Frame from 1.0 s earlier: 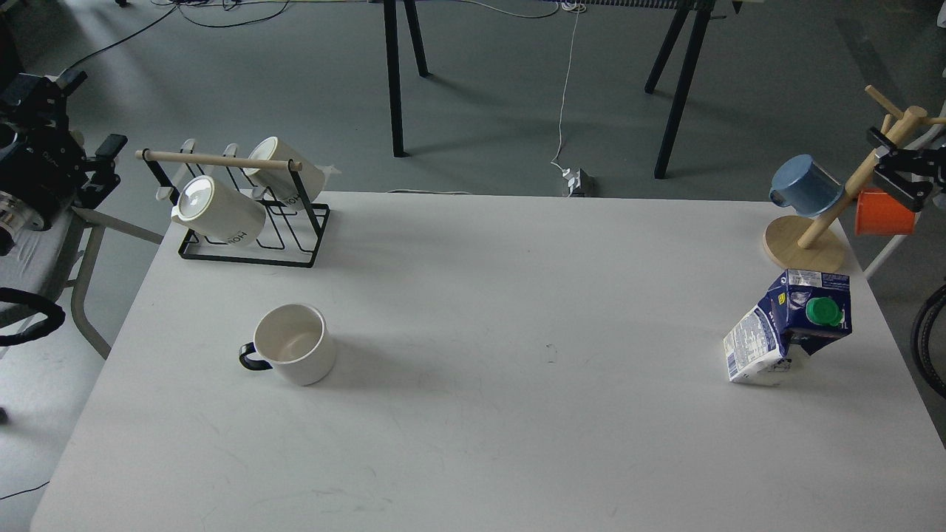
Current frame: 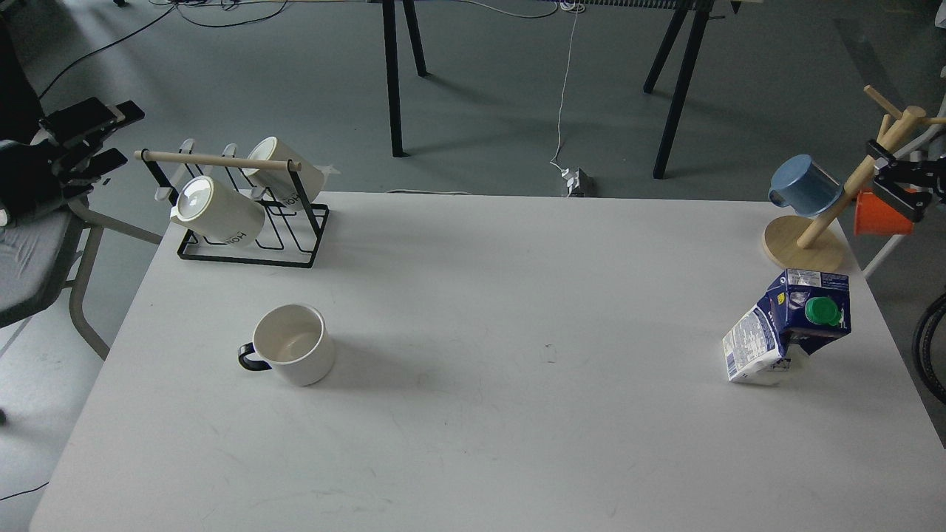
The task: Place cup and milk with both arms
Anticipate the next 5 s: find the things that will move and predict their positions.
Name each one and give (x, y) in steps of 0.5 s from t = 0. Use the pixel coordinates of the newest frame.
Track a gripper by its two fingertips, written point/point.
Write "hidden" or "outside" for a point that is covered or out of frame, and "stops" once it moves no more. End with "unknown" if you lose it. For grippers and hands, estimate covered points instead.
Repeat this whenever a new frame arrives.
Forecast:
white mug with black handle: (293, 344) (293, 344) (293, 344) (295, 342) (317, 327) (411, 309) (464, 339) (493, 359) stops
robot's left gripper: (130, 114)/(114, 158) (257, 291)/(212, 273) (293, 323)/(253, 309) (283, 316)/(283, 316) (297, 298)/(297, 298) (463, 279)/(463, 279) (486, 327)/(483, 325) (485, 334)/(468, 327) (459, 241)/(428, 256) (317, 158)/(303, 197) (323, 167)/(310, 205)
robot's right gripper: outside/(873, 141) outside/(873, 151) outside/(872, 157) outside/(882, 161) outside/(894, 161) outside outside outside outside outside (861, 406)/(806, 431)

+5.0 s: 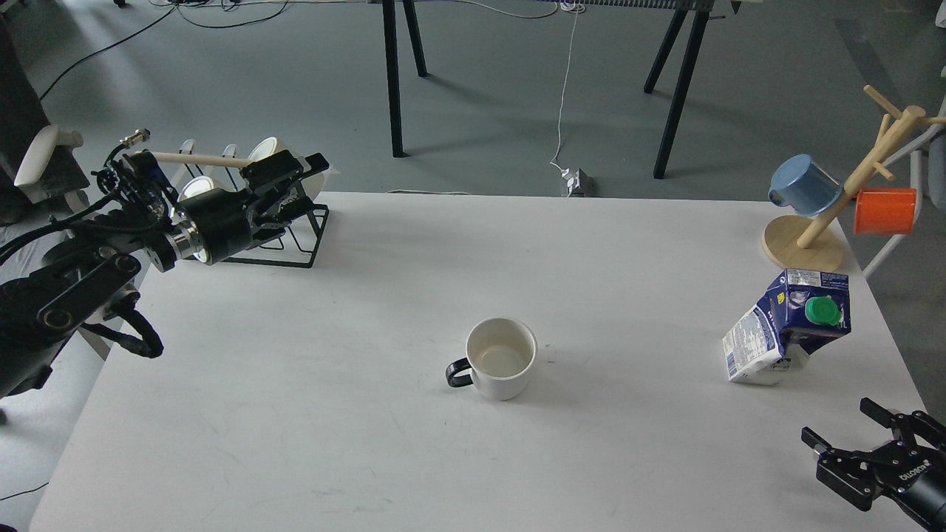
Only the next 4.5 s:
blue and white milk carton with green cap: (785, 327) (785, 327) (786, 323) (786, 319) (773, 320) (708, 304) (623, 318) (587, 328) stops
robot's left gripper: (323, 169)/(310, 207) (323, 182)/(309, 221) (321, 192)/(307, 230) (319, 195)/(305, 233) (318, 198)/(304, 236) (314, 203)/(300, 241) (314, 203)/(300, 242) (314, 204)/(300, 242) (314, 207)/(300, 245) (296, 199)/(286, 240)
robot's right gripper: (854, 404)/(800, 429) (840, 349)/(785, 375) (831, 328)/(776, 351) (824, 307)/(769, 327) (782, 314)/(757, 324) (713, 296)/(691, 307) (622, 310)/(603, 328) (610, 315)/(570, 358) (627, 346)/(587, 391) (852, 346)/(796, 387)

